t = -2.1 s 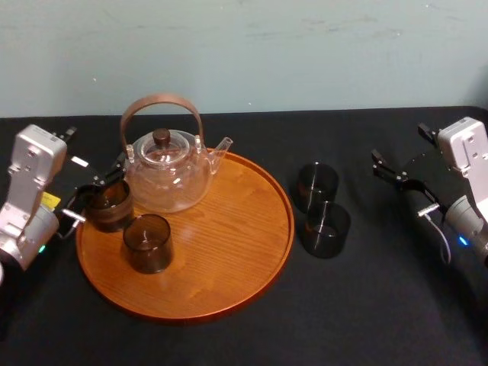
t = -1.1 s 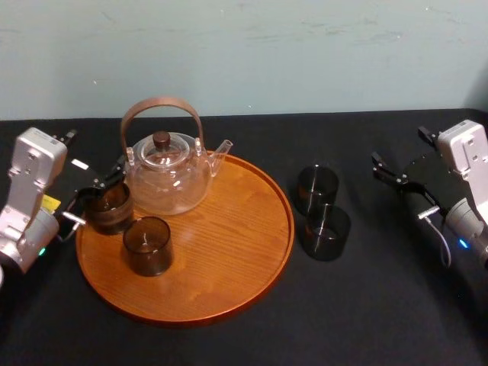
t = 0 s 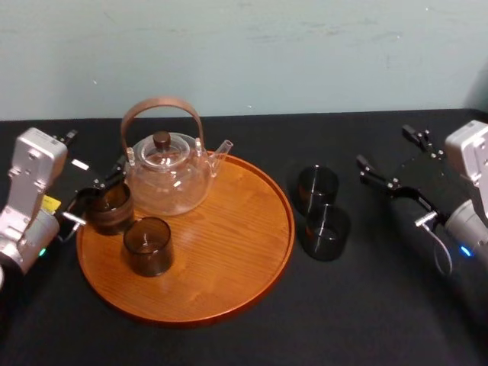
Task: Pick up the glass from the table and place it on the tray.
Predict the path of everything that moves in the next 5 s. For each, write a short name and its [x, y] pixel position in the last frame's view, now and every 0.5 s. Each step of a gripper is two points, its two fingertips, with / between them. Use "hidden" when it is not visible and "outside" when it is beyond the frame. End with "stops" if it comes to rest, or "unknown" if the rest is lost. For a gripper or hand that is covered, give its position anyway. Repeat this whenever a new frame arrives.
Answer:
robot's right gripper: [360, 150]/[404, 124] [335, 180]/[378, 150] [316, 214]/[357, 183] [323, 223]/[365, 194] [330, 237]/[370, 210] [330, 244]/[370, 220] [322, 238]/[360, 215] [317, 235]/[354, 213] [308, 227]/[344, 206] [305, 224]/[341, 203] [306, 224]/[341, 203]

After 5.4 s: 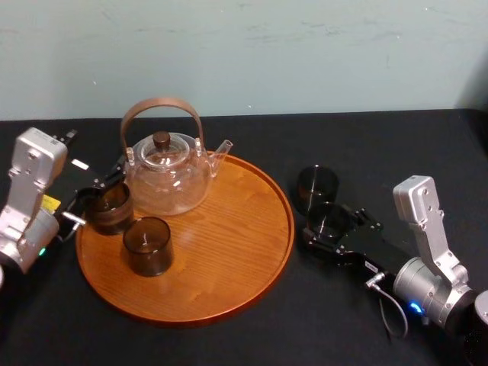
smoky brown glass: [326, 231] [326, 231] [326, 231] [323, 221] [266, 223] [237, 235] [225, 247] [226, 253] stops
robot's right gripper: [305, 225]/[341, 205] [306, 225]/[341, 205] [307, 224]/[339, 205] [303, 218]/[335, 199] [244, 224]/[275, 198] [206, 238]/[235, 209] [203, 251]/[231, 223] [203, 256]/[232, 229] [204, 256]/[232, 228] [203, 257]/[234, 227] [210, 228]/[243, 195]

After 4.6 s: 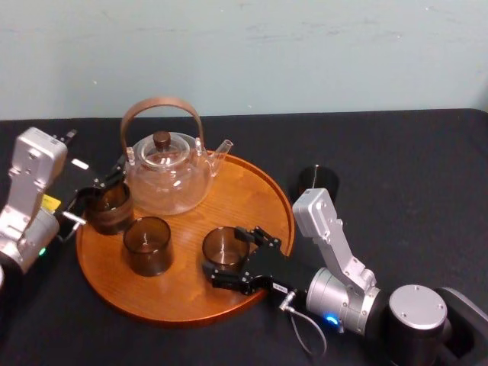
robot's right gripper: [203, 257]/[234, 227] [213, 221]/[247, 187] [258, 206]/[295, 176] [316, 216]/[356, 193] [339, 207]/[378, 189] [330, 201]/[367, 184] [318, 197]/[353, 180] [315, 192]/[349, 175] [306, 191]/[339, 173] [298, 186]/[330, 166] [295, 185]/[327, 166]

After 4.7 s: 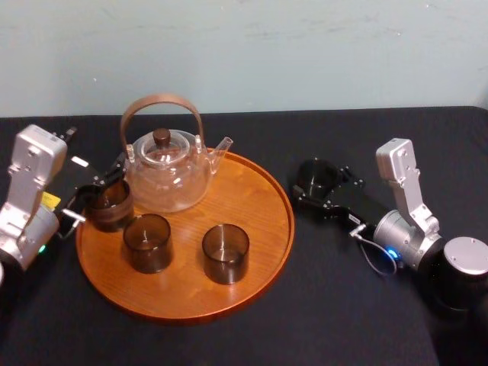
smoky brown glass: [316, 185] [316, 185] [316, 185] [307, 172] [272, 172] [247, 179] [239, 188] [239, 191] stops
robot's right gripper: [295, 184]/[327, 165] [296, 183]/[325, 166] [297, 183]/[326, 166] [289, 171]/[319, 153] [252, 170]/[279, 149] [222, 180]/[247, 158] [219, 188]/[244, 165] [218, 192]/[244, 168] [218, 193]/[245, 166] [222, 169]/[252, 142] [268, 154]/[302, 129]

